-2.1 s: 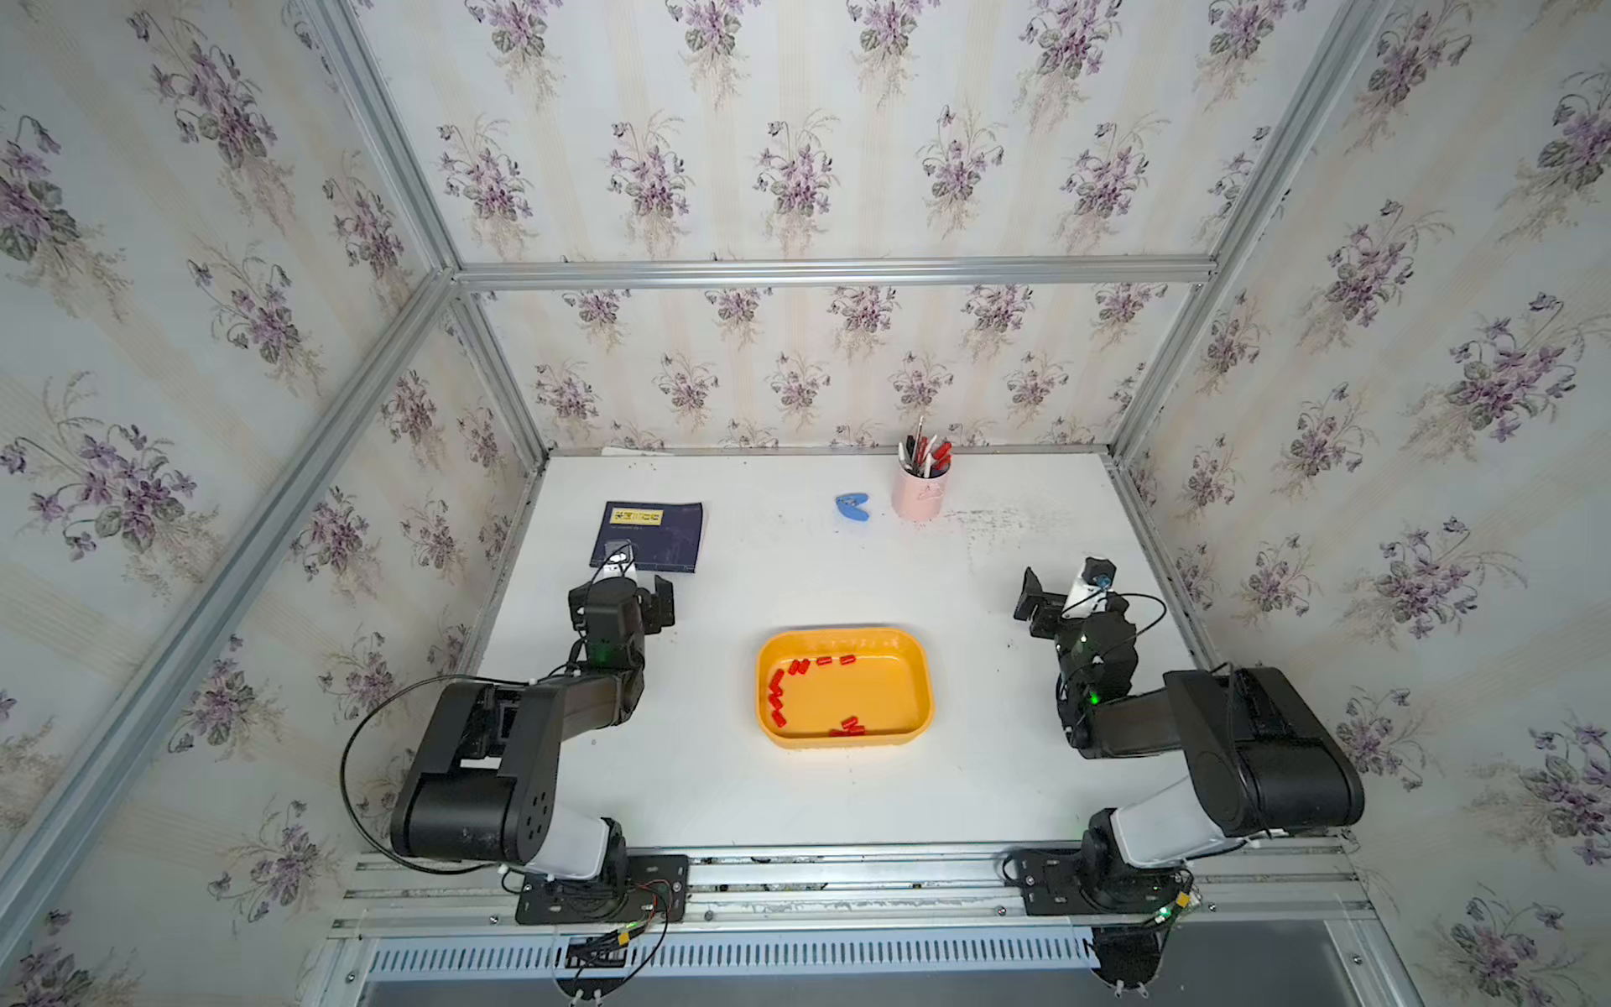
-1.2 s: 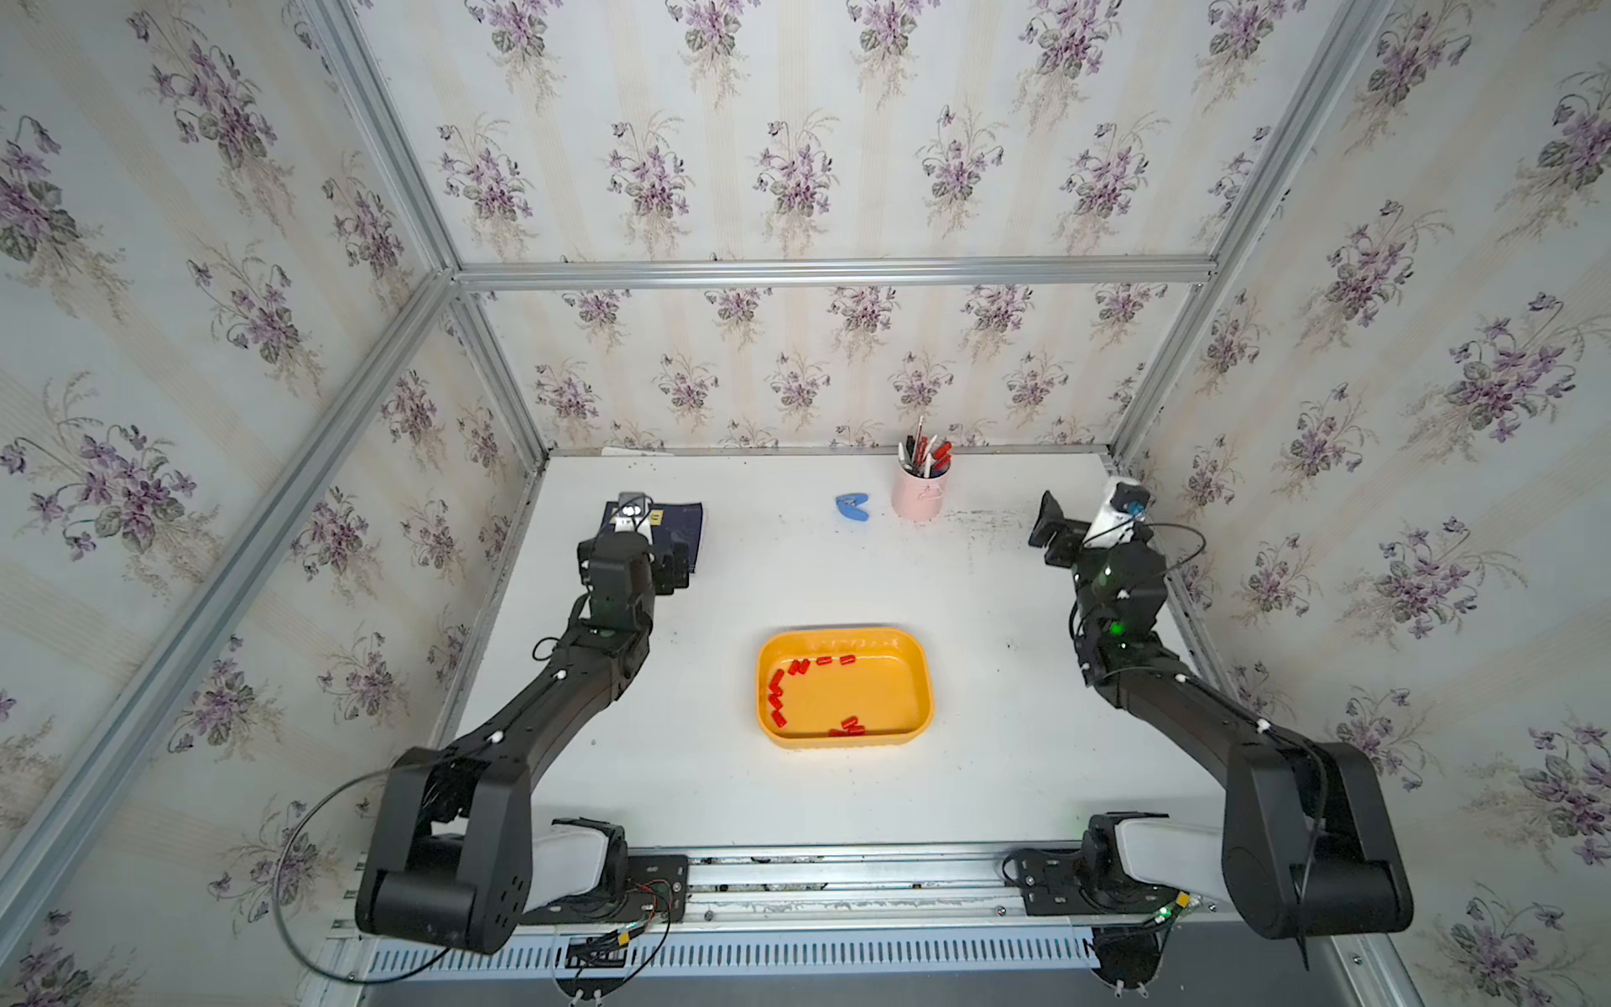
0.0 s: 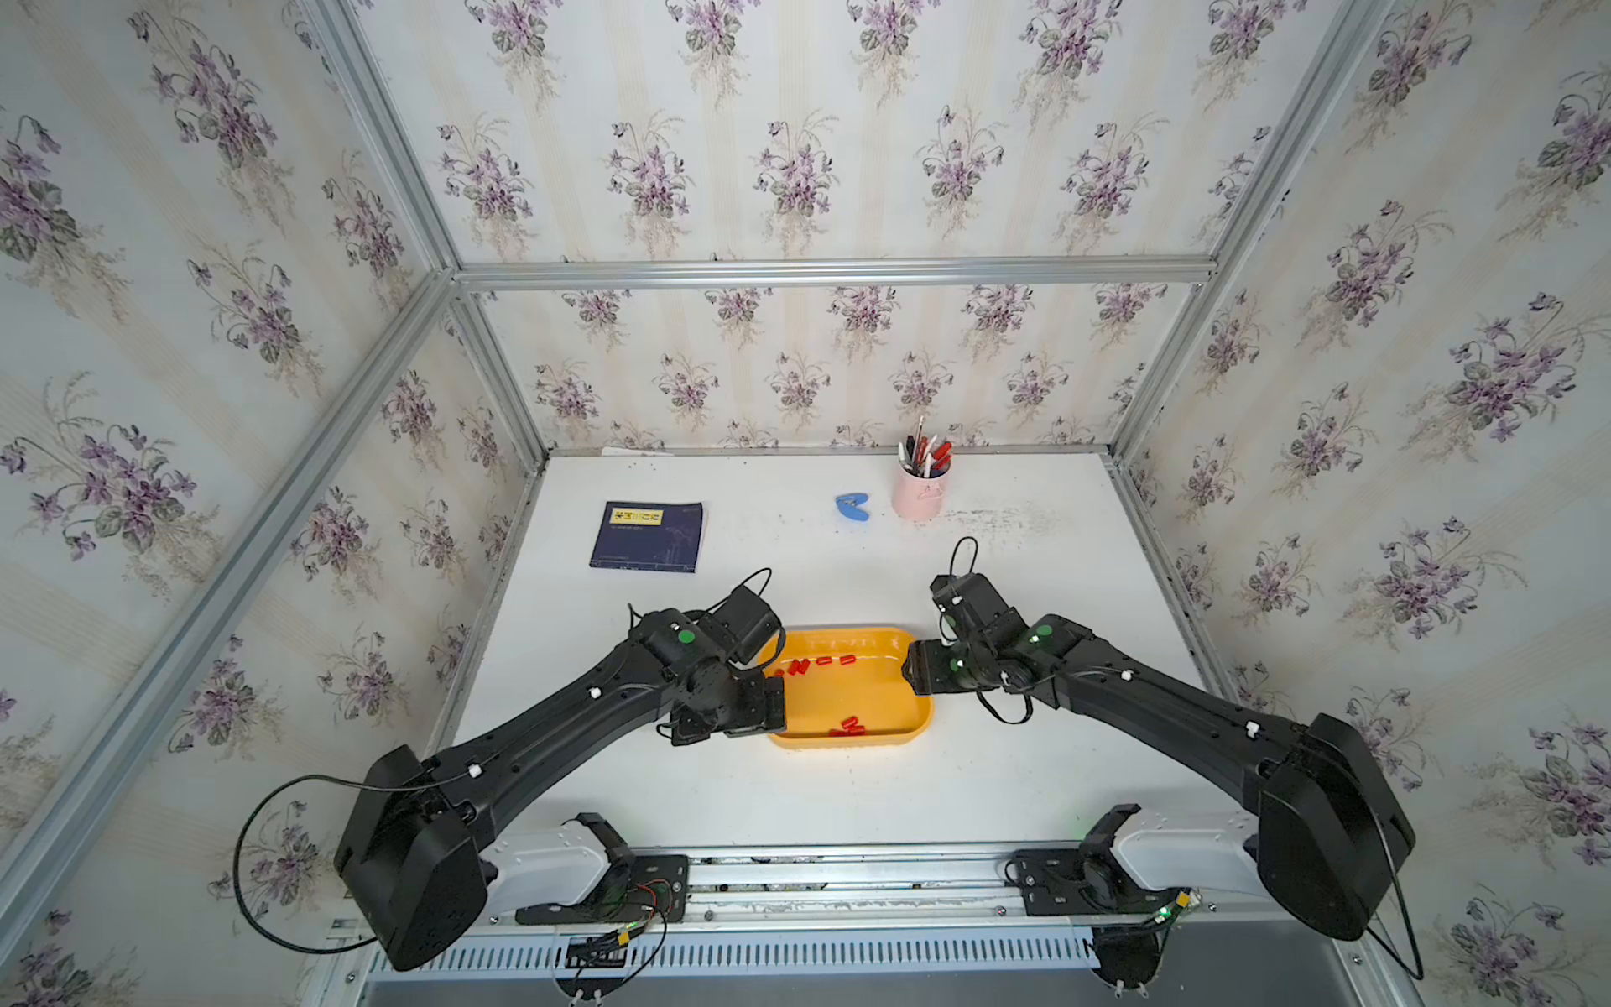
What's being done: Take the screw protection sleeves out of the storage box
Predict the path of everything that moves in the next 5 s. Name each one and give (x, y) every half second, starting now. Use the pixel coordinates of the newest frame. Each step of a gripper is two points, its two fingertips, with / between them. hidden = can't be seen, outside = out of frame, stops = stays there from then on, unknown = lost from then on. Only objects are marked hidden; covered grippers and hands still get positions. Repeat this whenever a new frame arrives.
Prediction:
red screw sleeve: (853, 723) (853, 723) (855, 718) (859, 707) (853, 671) (852, 674) (851, 669) stops
robot's left gripper: (710, 734)/(776, 723) (742, 719)/(774, 715) (763, 712)/(768, 712) (773, 724)/(777, 723) (776, 704)/(779, 703) (774, 707)/(780, 705) (766, 708)/(785, 706) (766, 677)/(804, 679) (769, 666)/(809, 668) (756, 681)/(813, 683) (738, 631)/(798, 632)
robot's right gripper: (906, 669)/(945, 666) (909, 693)/(937, 691) (922, 690)/(924, 690) (922, 692)/(926, 692) (924, 683)/(927, 683) (925, 700)/(929, 700) (918, 704)/(922, 704) (896, 716)/(922, 720) (897, 715)/(926, 716) (889, 717)/(924, 716) (893, 652)/(929, 643)

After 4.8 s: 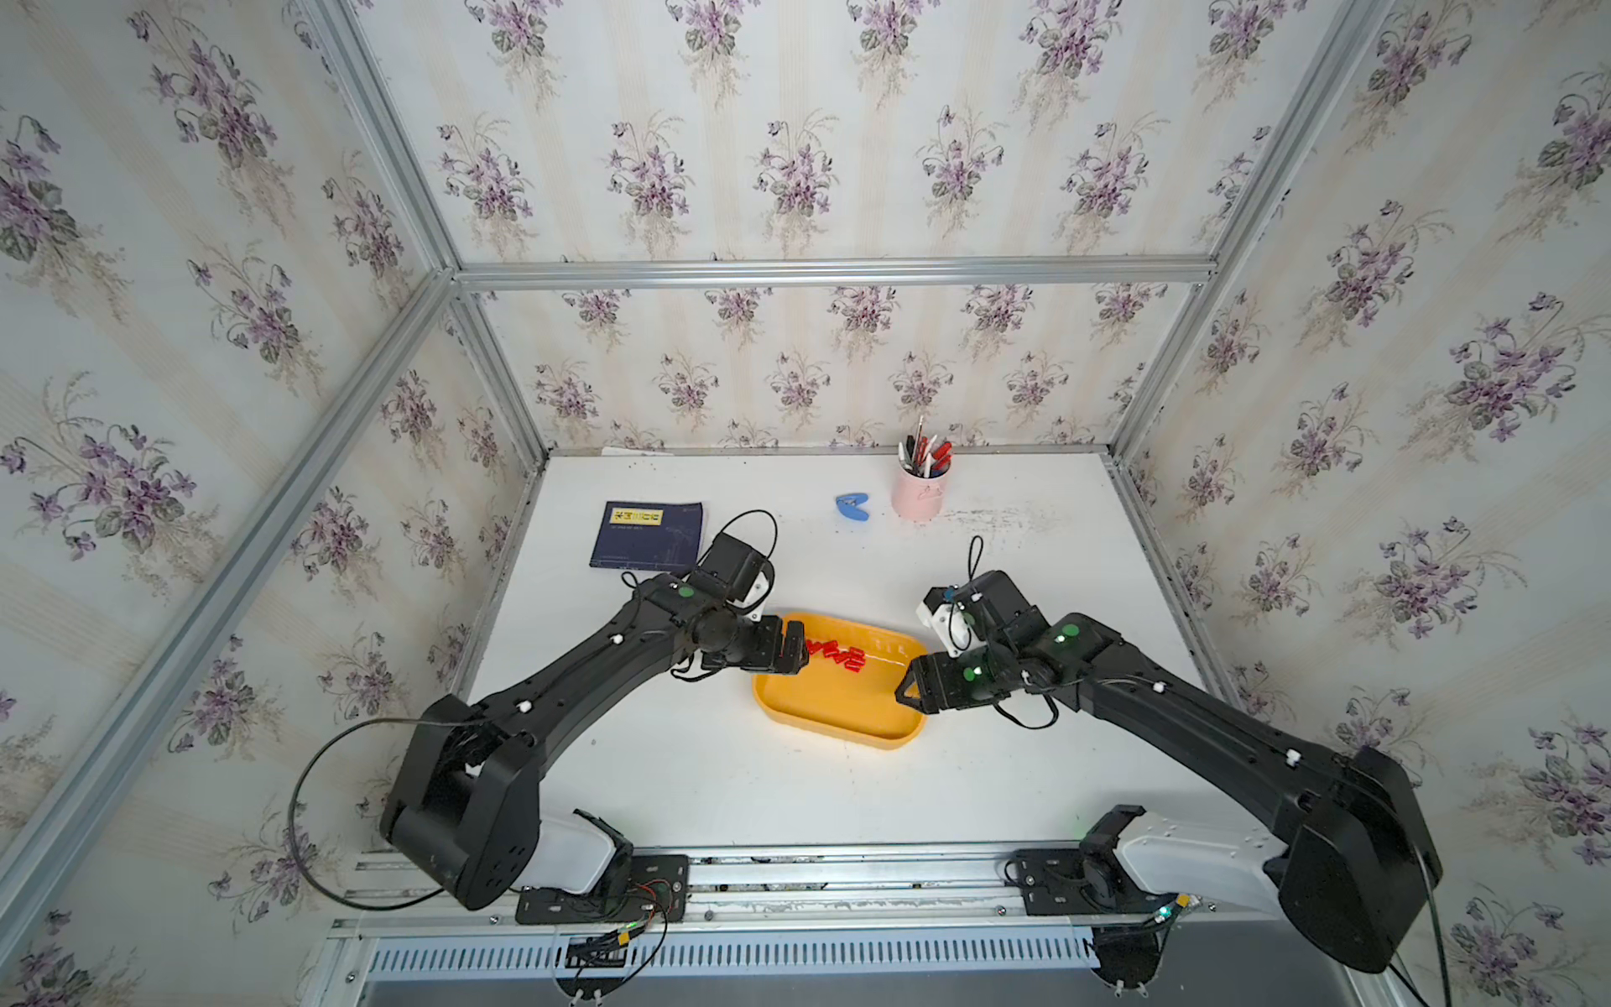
robot's left gripper: (748, 659)/(806, 661) (726, 639)/(786, 637) (712, 645)/(773, 642) (705, 652)/(766, 646) (702, 655)/(763, 649) (702, 659)/(762, 653) (699, 660)/(760, 654) stops
robot's right gripper: (898, 698)/(935, 693) (869, 641)/(891, 629) (845, 675)/(862, 660) (845, 670)/(860, 657) (841, 669)/(853, 658) (836, 667)/(847, 656) (839, 667)/(849, 656) (843, 666)/(848, 660) (845, 647)/(854, 640) (850, 647)/(861, 640) (860, 658)/(876, 649)

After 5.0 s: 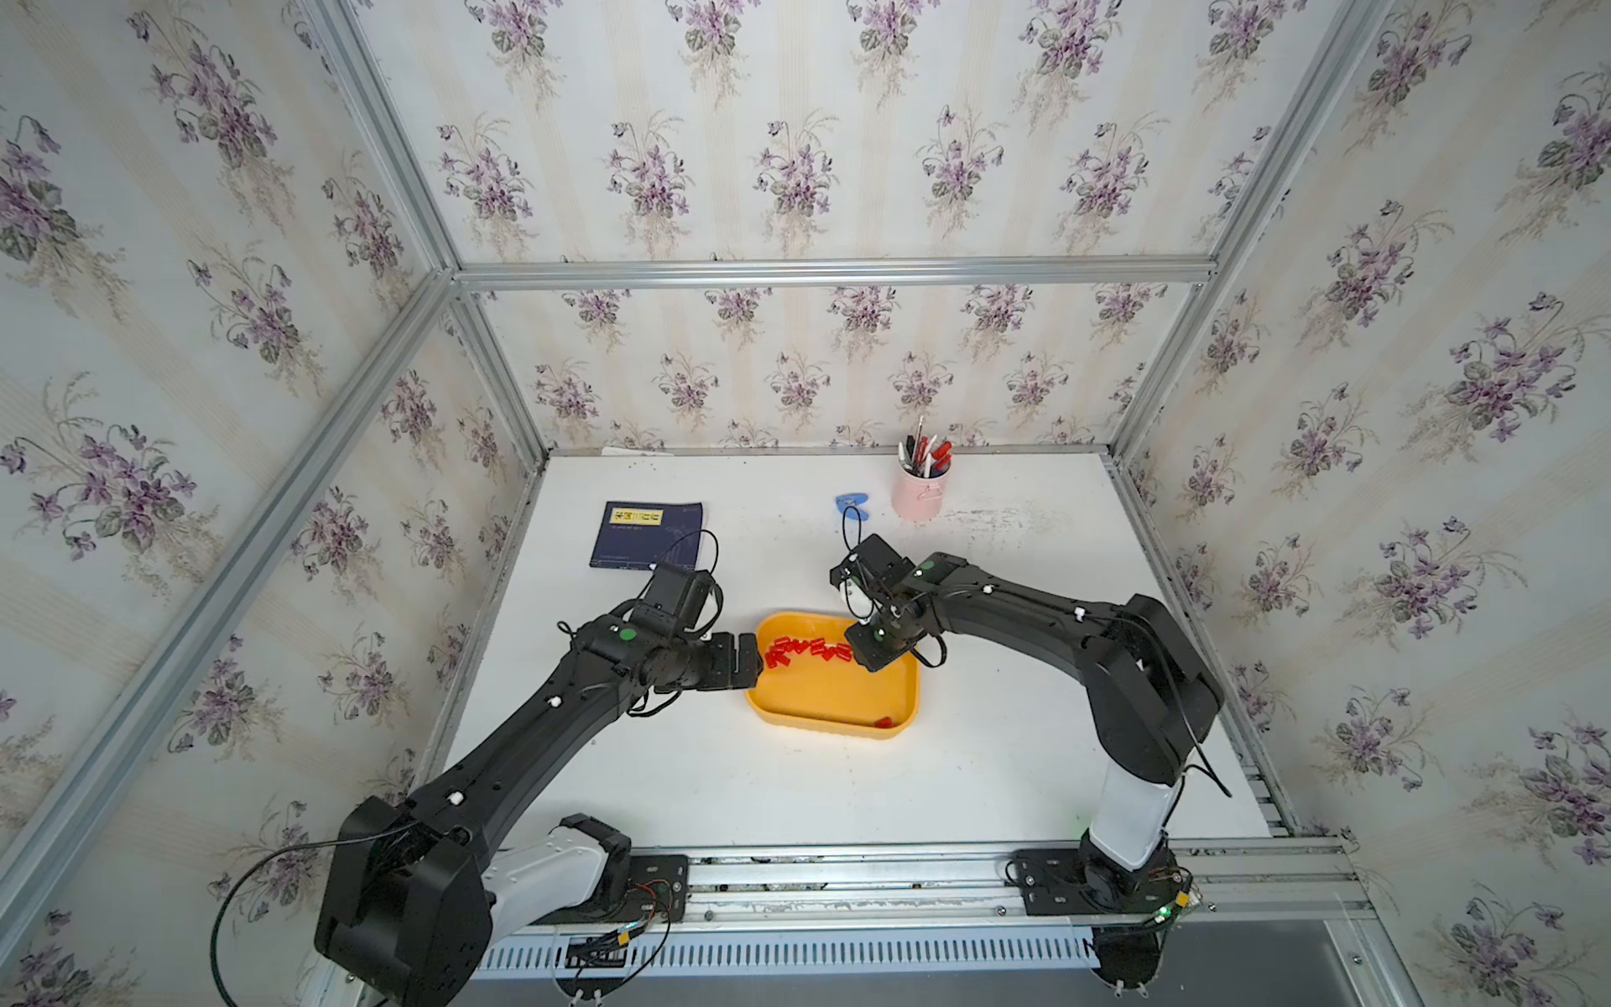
red screw sleeve: (846, 655) hidden hidden hidden hidden hidden hidden hidden hidden (962, 632) (962, 632)
robot's right gripper: (859, 659)/(874, 649) (843, 657)/(856, 647) (838, 658)/(851, 648) (837, 653)/(844, 649) (844, 650)/(845, 649) (893, 606)/(894, 606) (957, 611)/(958, 611) (956, 631)/(963, 630) (953, 625)/(966, 623) (876, 608)/(889, 603) (825, 644)/(837, 639)

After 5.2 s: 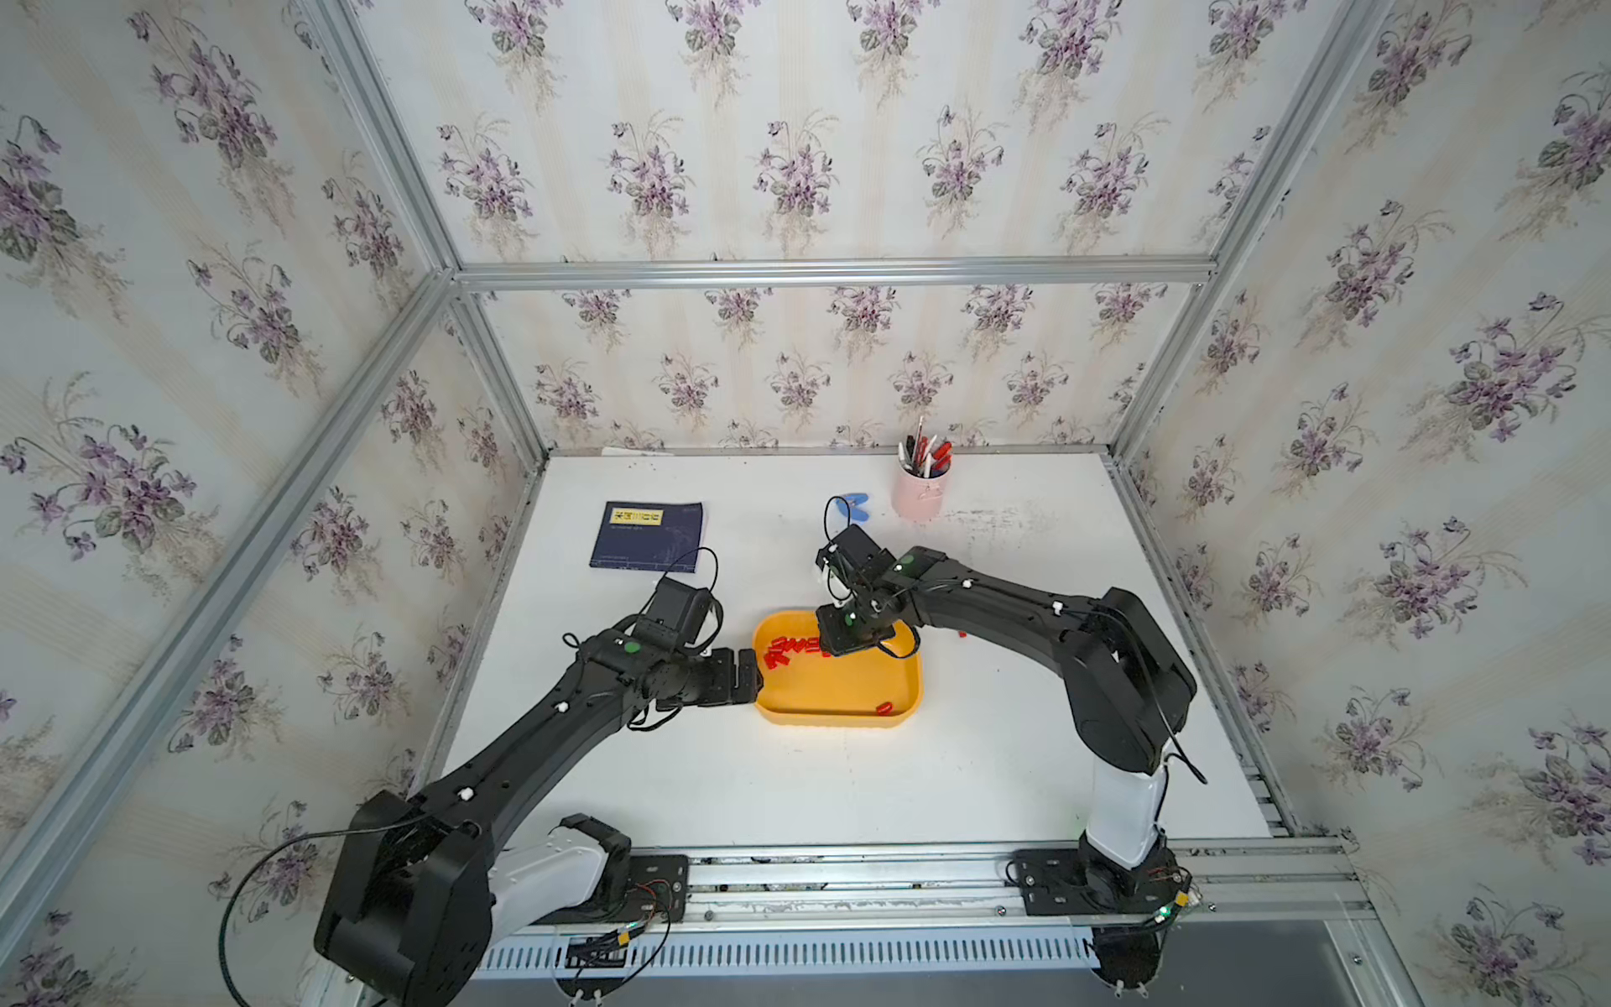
red screw sleeve: (823, 647) hidden hidden hidden hidden hidden hidden hidden hidden (946, 629) (946, 629)
robot's right gripper: (822, 646)/(835, 643) (821, 650)/(835, 647) (821, 650)/(835, 647) (827, 647)/(831, 646) (878, 622)/(882, 622) (955, 630)/(959, 630) (945, 633)/(949, 632) (941, 633)/(948, 632) (940, 628)/(955, 626) (903, 597)/(919, 594) (825, 631)/(840, 628)

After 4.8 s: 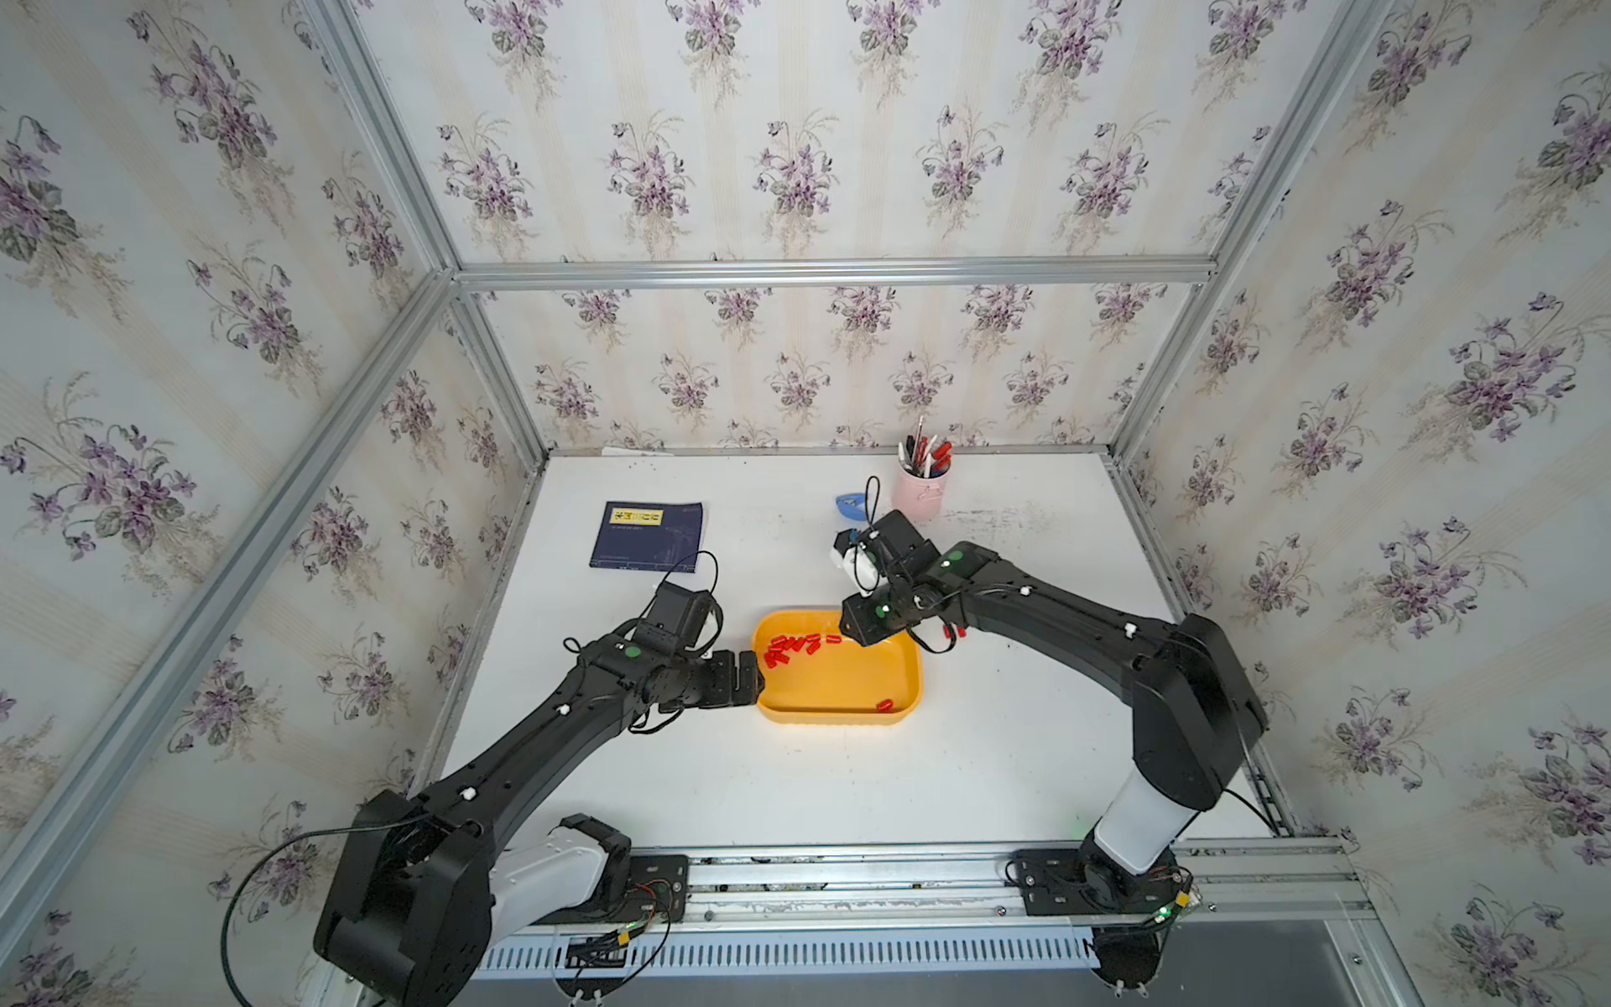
red screw sleeve: (810, 647) (810, 647) (810, 647) (810, 647) hidden hidden hidden hidden hidden hidden (720, 650)
robot's left gripper: (704, 692)/(762, 685) (711, 689)/(762, 682) (755, 618)/(793, 623) (803, 636)/(834, 648) (808, 644)/(831, 654) (808, 647)/(826, 655) (810, 648)/(818, 652) (806, 636)/(814, 640) (726, 627)/(736, 628) (714, 642)/(723, 642) (715, 651)/(728, 652)
robot's right gripper: (844, 628)/(858, 621) (811, 639)/(826, 639) (887, 573)/(902, 577) (915, 584)/(930, 587) (918, 596)/(933, 599) stops

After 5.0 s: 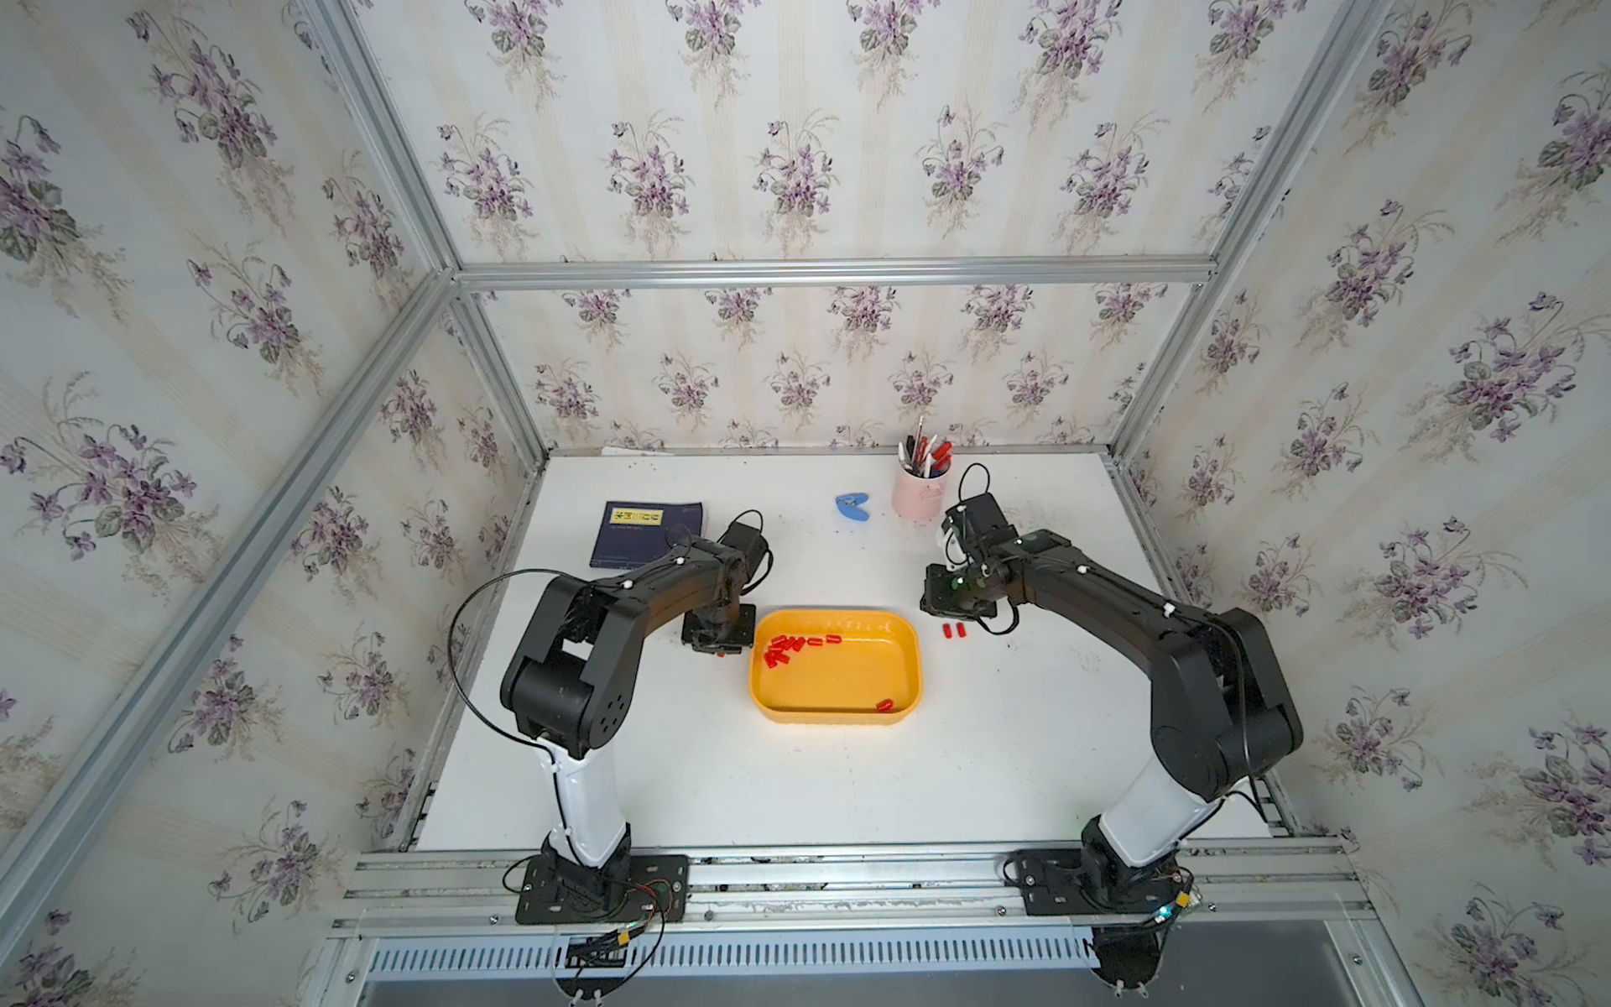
red screw sleeve: (798, 642) (798, 642) (798, 642) hidden hidden hidden hidden hidden hidden (657, 660) (628, 651)
robot's left gripper: (714, 651)/(728, 652) (707, 636)/(732, 636) (764, 625)/(800, 629) (793, 644)/(816, 648) (793, 642)/(810, 646) (792, 643)/(807, 647) (795, 642)/(802, 644) (797, 630)/(804, 632) (751, 617)/(761, 619) (696, 639)/(705, 640) (647, 639)/(688, 637)

